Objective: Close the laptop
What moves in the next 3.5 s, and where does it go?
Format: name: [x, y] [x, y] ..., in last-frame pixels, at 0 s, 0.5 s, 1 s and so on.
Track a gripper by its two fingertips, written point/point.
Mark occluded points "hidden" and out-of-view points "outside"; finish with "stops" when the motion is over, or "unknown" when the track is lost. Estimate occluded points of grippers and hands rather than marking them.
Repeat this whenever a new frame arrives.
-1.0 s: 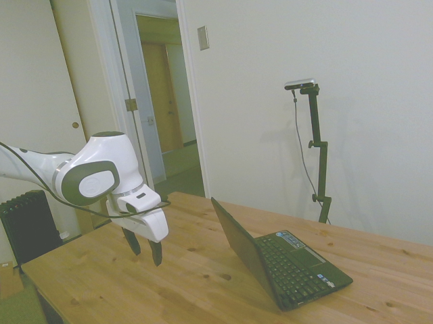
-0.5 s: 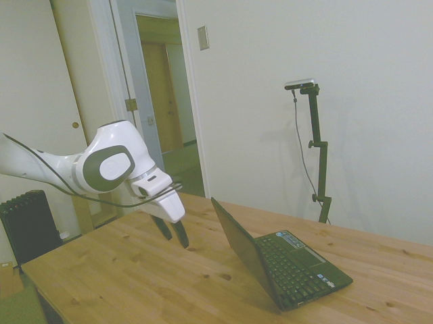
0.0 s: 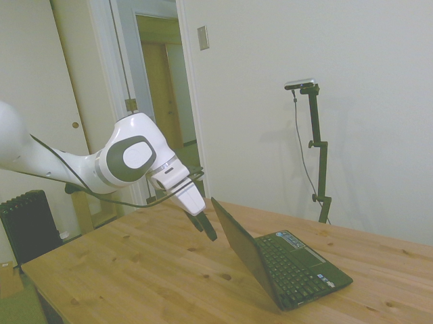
black laptop: [279, 263] [279, 263] [279, 263] [281, 262] [286, 260] [291, 259] stops
gripper: [214, 237]/[204, 229] [229, 243]/[219, 233] [235, 237]/[226, 229] [240, 233]/[234, 228] [266, 235]/[264, 234] [303, 248]/[303, 248] [321, 246]/[321, 246] [320, 245]/[320, 245]

